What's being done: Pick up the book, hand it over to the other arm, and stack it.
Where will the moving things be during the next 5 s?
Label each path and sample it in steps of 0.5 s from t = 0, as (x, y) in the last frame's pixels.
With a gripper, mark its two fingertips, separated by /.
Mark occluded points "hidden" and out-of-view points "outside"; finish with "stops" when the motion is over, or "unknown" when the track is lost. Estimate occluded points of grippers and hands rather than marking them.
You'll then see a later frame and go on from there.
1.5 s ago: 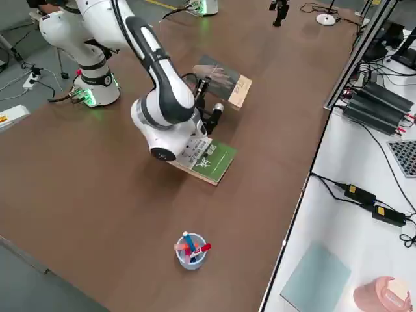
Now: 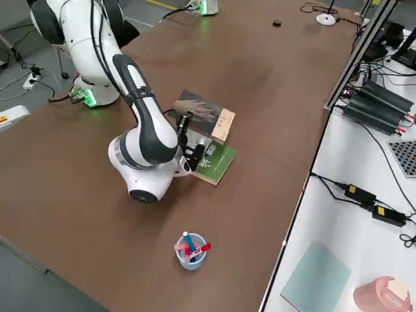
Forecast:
dark book with hands on its cover: (203, 115) (201, 125) (198, 135) (202, 143) (204, 149) (202, 149) (202, 149) (202, 149) (202, 150) stops
robot's right gripper: (189, 117)/(191, 113) (186, 125)/(187, 121) (185, 136)/(186, 132) (187, 146)/(188, 142) (190, 149)/(191, 145) (189, 149)/(190, 146) (187, 150)/(189, 146) (188, 150)/(189, 146) (188, 150)/(189, 147) (188, 151)/(189, 148) (190, 153)/(191, 150)

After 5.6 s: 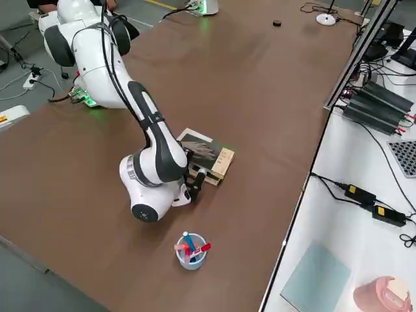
robot's right gripper: (191, 155)/(192, 152) (191, 155)/(192, 151) (192, 154)/(194, 150) (192, 155)/(194, 149) (189, 160)/(195, 146) (187, 163)/(193, 146) (184, 165)/(191, 148) (183, 168)/(190, 150) (183, 167)/(190, 150) (183, 167)/(190, 149) (178, 170)/(186, 151)

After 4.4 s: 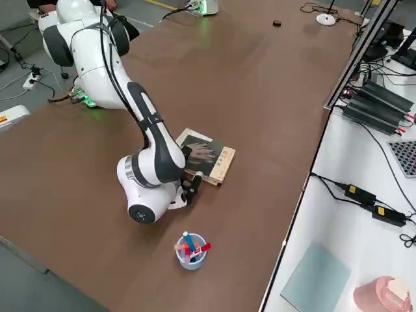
robot's right gripper: (183, 167)/(190, 149) (179, 169)/(187, 150) (177, 169)/(184, 150) (175, 165)/(185, 145) (180, 166)/(190, 143) (188, 173)/(198, 148) (193, 176)/(203, 151) (205, 162)/(219, 141) (217, 141)/(233, 123) (222, 123)/(237, 106) (230, 95)/(244, 81)

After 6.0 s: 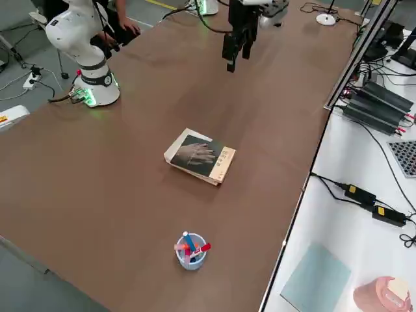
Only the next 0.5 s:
robot's right gripper: (231, 69)/(245, 57) (225, 42)/(238, 31)

